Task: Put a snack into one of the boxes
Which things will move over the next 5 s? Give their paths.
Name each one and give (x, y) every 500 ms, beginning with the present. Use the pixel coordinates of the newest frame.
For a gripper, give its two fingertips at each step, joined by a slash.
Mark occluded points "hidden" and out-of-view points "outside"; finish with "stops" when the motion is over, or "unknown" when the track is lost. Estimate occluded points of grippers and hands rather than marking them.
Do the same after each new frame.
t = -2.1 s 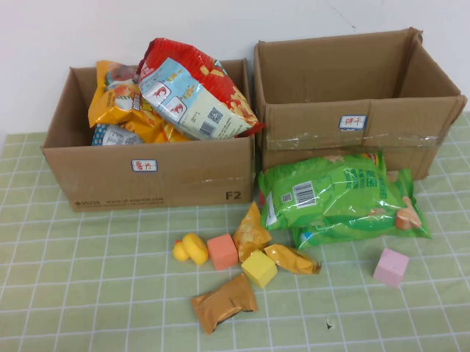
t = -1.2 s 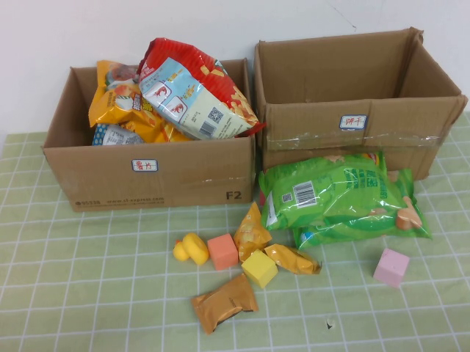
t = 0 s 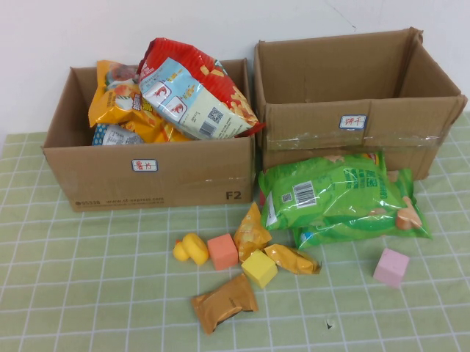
green chip bag with barcode: (324, 191) (324, 191) (324, 191) (324, 191) (324, 191) (322, 189) (276, 143) (194, 59) (135, 39) (113, 63) (111, 70)
red and blue shrimp cracker bag: (197, 92) (197, 92) (197, 92) (197, 92) (197, 92) (197, 92) (200, 91) (206, 89) (209, 89) (210, 86) (212, 84)
robot's right gripper: outside outside outside outside (435, 196)/(451, 197) (355, 184)/(390, 192) (357, 194)/(360, 195) (281, 36)/(282, 37) outside (139, 42)/(140, 42) (142, 117)/(168, 110)

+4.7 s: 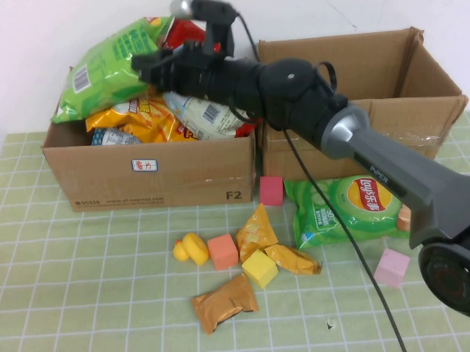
brown snack packet: (225, 303) (225, 303) (225, 303) (225, 303) (224, 303) (223, 302) (259, 218) (316, 94) hidden hidden hidden
small orange snack packet: (256, 233) (256, 233) (256, 233) (256, 233) (256, 233) (256, 234) (263, 232) (274, 229) stops
small orange snack packet: (293, 260) (293, 260) (293, 260) (293, 260) (293, 260) (293, 260) (299, 265) (309, 273) stops
yellow cube: (259, 268) (259, 268) (259, 268) (259, 268) (259, 268) (259, 268) (253, 286) (240, 321) (234, 331) stops
robot's left gripper: outside outside (20, 313)/(20, 313) (150, 265)/(150, 265) (214, 297)/(237, 327) (223, 286)/(248, 316) (250, 266)/(266, 281) (321, 9)/(343, 21) (328, 88)/(344, 100) (274, 223)/(275, 223) (275, 202)/(302, 232)
robot's right gripper: (134, 67)/(143, 67) (164, 102)/(193, 94) (319, 21)/(320, 20) (467, 85)/(468, 84) outside outside outside outside outside outside outside

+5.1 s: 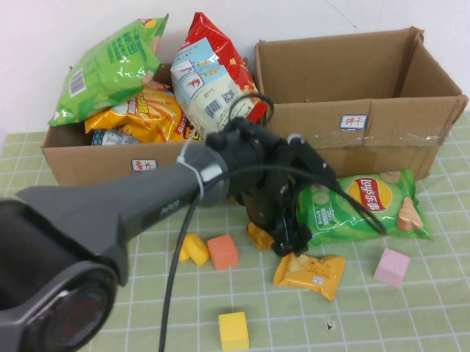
small orange snack packet: (274, 231) (276, 209) (278, 188) (279, 175) hidden hidden hidden hidden hidden hidden hidden
robot's left gripper: (273, 211)/(301, 244) (270, 232)/(280, 245) (251, 209)/(261, 222) (293, 135)/(306, 147) outside/(368, 8) (278, 26)/(286, 33) (144, 72)/(144, 72) (108, 166)/(108, 166) (77, 199)/(77, 199) (90, 233)/(90, 233) (25, 294)/(25, 294)

